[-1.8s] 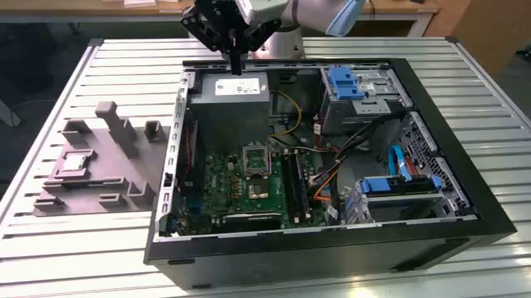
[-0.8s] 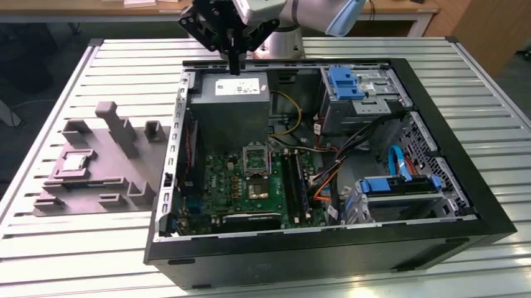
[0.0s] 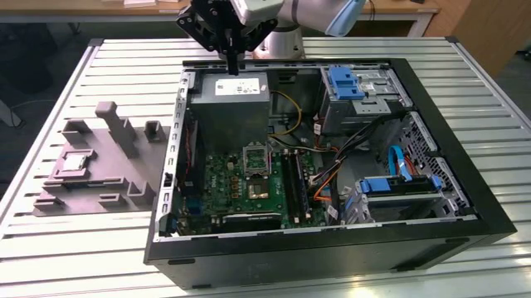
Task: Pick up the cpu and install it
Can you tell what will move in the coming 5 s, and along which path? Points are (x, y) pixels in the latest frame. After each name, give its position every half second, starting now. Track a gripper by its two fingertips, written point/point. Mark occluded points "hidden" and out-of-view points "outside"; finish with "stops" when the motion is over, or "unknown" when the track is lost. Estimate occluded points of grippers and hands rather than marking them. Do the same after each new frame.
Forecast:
gripper: (235, 74)/(235, 74) (234, 74)/(234, 74) (233, 74)/(232, 74) (232, 74)/(231, 74) (231, 74)/(230, 74) (230, 74)/(230, 74) (223, 74)/(223, 74) (222, 74)/(222, 74) stops

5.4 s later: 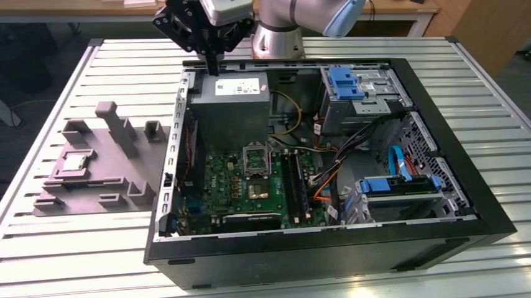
gripper: (216, 75)/(215, 75) (214, 75)/(214, 75) (212, 75)/(212, 75) (211, 75)/(211, 75) (209, 75)/(209, 75) (208, 75)/(207, 75) (206, 75)/(206, 75) (205, 75)/(204, 75) stops

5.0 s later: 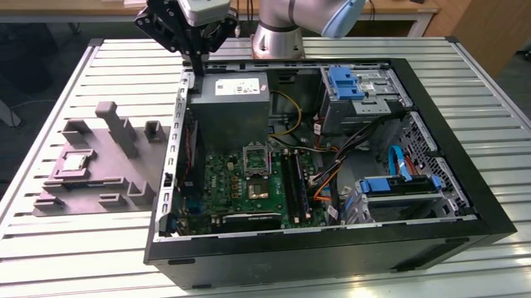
gripper: (201, 76)/(201, 76) (201, 76)/(200, 76) (199, 76)/(199, 76) (198, 76)/(198, 76) (198, 76)/(197, 76) (196, 76)/(196, 76) (195, 76)/(194, 76) (192, 76)/(191, 76) stops

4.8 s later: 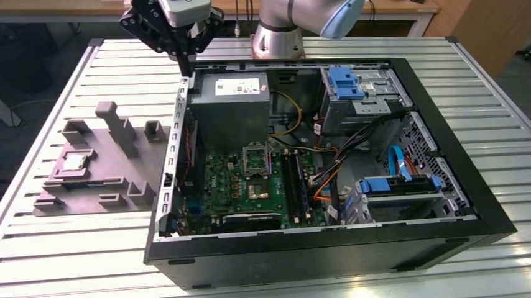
gripper: (189, 76)/(189, 76) (189, 77)/(188, 77) (187, 77)/(187, 77) (186, 77)/(186, 77) (185, 77)/(184, 77) (183, 77)/(182, 77) (181, 77)/(181, 77) (180, 77)/(180, 77) stops

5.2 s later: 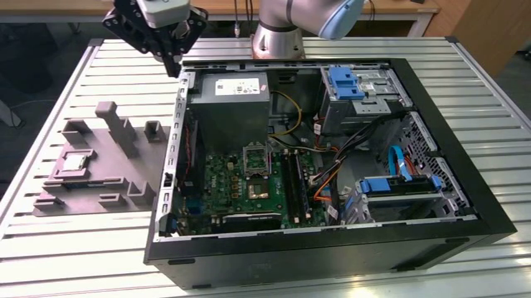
gripper: (176, 77)/(175, 77) (175, 77)/(174, 77) (173, 78)/(173, 78) (172, 78)/(171, 78) (170, 78)/(170, 78) (169, 78)/(169, 78) (168, 78)/(168, 78) stops

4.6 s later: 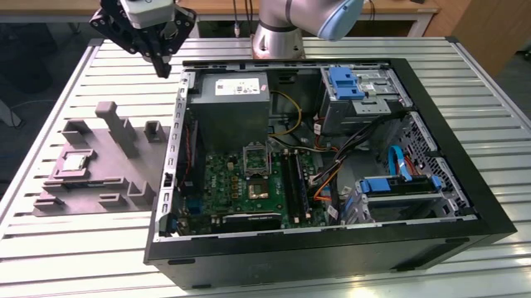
gripper: (165, 78)/(165, 78) (165, 78)/(164, 78) (164, 78)/(163, 78) (163, 78)/(162, 78) (161, 78)/(161, 78) (160, 79)/(159, 79) (158, 79)/(158, 79) (157, 79)/(157, 79) stops

